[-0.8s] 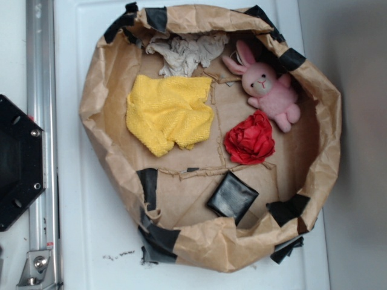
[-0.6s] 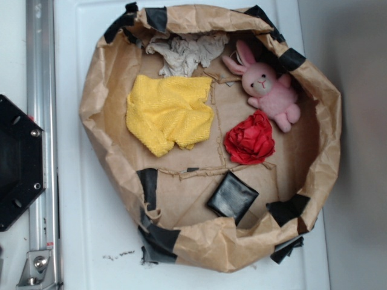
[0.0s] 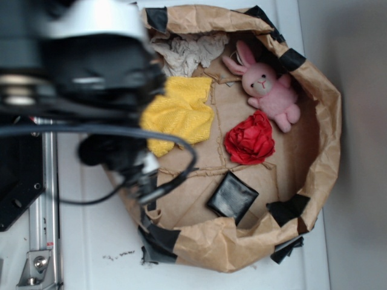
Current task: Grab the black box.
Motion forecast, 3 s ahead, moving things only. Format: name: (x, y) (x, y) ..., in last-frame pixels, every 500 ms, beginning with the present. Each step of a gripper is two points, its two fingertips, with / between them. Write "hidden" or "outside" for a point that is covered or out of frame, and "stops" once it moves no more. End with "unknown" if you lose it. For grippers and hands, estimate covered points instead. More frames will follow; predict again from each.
robot gripper: (118, 76)/(128, 136) (163, 70)/(177, 126) (225, 113)/(239, 164) (256, 152)/(264, 200) (238, 158)/(245, 202) (215, 157)/(221, 197) (191, 156)/(197, 192)

